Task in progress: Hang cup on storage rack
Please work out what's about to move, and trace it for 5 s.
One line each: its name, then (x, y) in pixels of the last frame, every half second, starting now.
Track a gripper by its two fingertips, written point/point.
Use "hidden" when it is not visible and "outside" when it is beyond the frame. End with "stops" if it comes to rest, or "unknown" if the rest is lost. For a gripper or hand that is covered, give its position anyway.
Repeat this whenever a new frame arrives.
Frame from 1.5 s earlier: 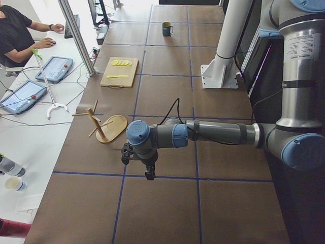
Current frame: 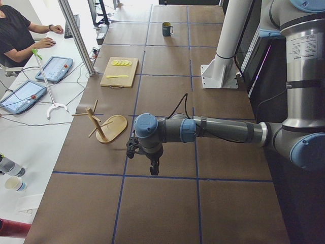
dark teal cup with yellow interior: (167, 29) (167, 29) (167, 29) (167, 29) (167, 29) (166, 28) (165, 38) (164, 49) (161, 59) (159, 65) (159, 68)
robot's right gripper: (166, 6)/(167, 3) (164, 14)/(164, 10) (164, 22)/(165, 18) (166, 25)/(166, 21) (166, 26)/(167, 23) (166, 25)/(166, 25) (163, 29)/(164, 29) (164, 44)/(164, 44) (163, 56)/(163, 56) (162, 61)/(162, 61) (161, 64)/(162, 64)

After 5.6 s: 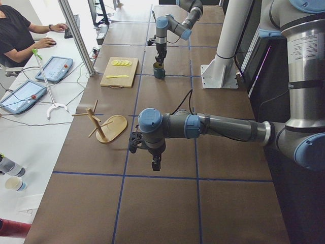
robot's left gripper: (158, 168)/(160, 150) (155, 158)/(159, 141) (149, 115)/(159, 103) (148, 96)/(159, 88) (152, 80)/(162, 72) (156, 72)/(166, 67) (154, 71)/(164, 65) (155, 71)/(164, 65) (157, 74)/(166, 68) (160, 76)/(169, 71) (162, 77)/(170, 72)
robot's right gripper: (161, 66)/(162, 65) (155, 50)/(161, 47) (151, 33)/(158, 31) (150, 27)/(156, 25) (150, 24)/(156, 22) (151, 19)/(156, 17) (153, 17)/(157, 14) (155, 17)/(158, 14) (156, 16)/(159, 12) (158, 13)/(161, 10) (159, 13)/(161, 9)

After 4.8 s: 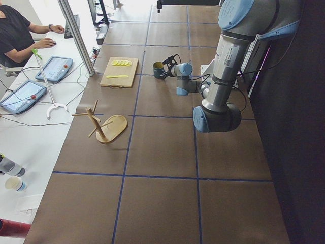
dark teal cup with yellow interior: (159, 70) (159, 70) (159, 70) (159, 70) (159, 70) (159, 70) (157, 66) (154, 61) (146, 59) (135, 66) (125, 73)
robot's left gripper: (161, 76)/(169, 71) (163, 77)/(170, 72) (162, 76)/(168, 72) (162, 76)/(167, 72) (162, 76)/(167, 73) (162, 77)/(166, 74) (163, 75)/(165, 74) (160, 67)/(162, 66) (153, 63)/(154, 61) (146, 65)/(147, 62) (135, 74)/(135, 71)
robot's right gripper: (159, 13)/(161, 9) (159, 13)/(161, 9) (159, 13)/(161, 9) (159, 13)/(161, 9) (159, 13)/(161, 9) (159, 12)/(161, 8) (159, 12)/(160, 8) (159, 11)/(160, 7) (159, 9)/(161, 5) (160, 6)/(162, 3) (161, 5)/(163, 1)

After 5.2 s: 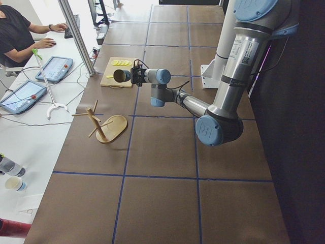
dark teal cup with yellow interior: (121, 76) (115, 78) (109, 82) (104, 87) (99, 92) (98, 96) (97, 99) (96, 101) (96, 103) stops
robot's left gripper: (132, 77)/(132, 74) (125, 76)/(124, 73) (117, 77)/(116, 74) (112, 81)/(109, 79) (110, 88)/(107, 86) (110, 92)/(107, 90) (108, 96)/(106, 94) (106, 99)/(103, 97) (105, 101)/(103, 99) stops

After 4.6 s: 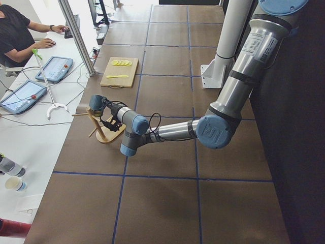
robot's left gripper: (106, 102)/(103, 100) (105, 102)/(103, 100) (106, 104)/(101, 101) (111, 107)/(100, 99) (115, 108)/(105, 97) (118, 121)/(113, 107) (108, 141)/(109, 125) (100, 158)/(105, 142) (101, 174)/(107, 157) (110, 172)/(114, 154) (124, 178)/(127, 159)

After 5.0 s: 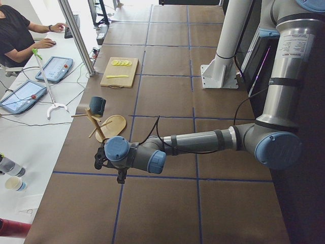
robot's left gripper: (124, 178)/(127, 159) (127, 171)/(132, 153) (142, 172)/(145, 153) (150, 175)/(152, 156) (150, 178)/(153, 159) (148, 181)/(151, 162) (146, 180)/(150, 161) (149, 181)/(152, 162) (152, 181)/(155, 163) (152, 181)/(155, 163) (151, 177)/(154, 158)

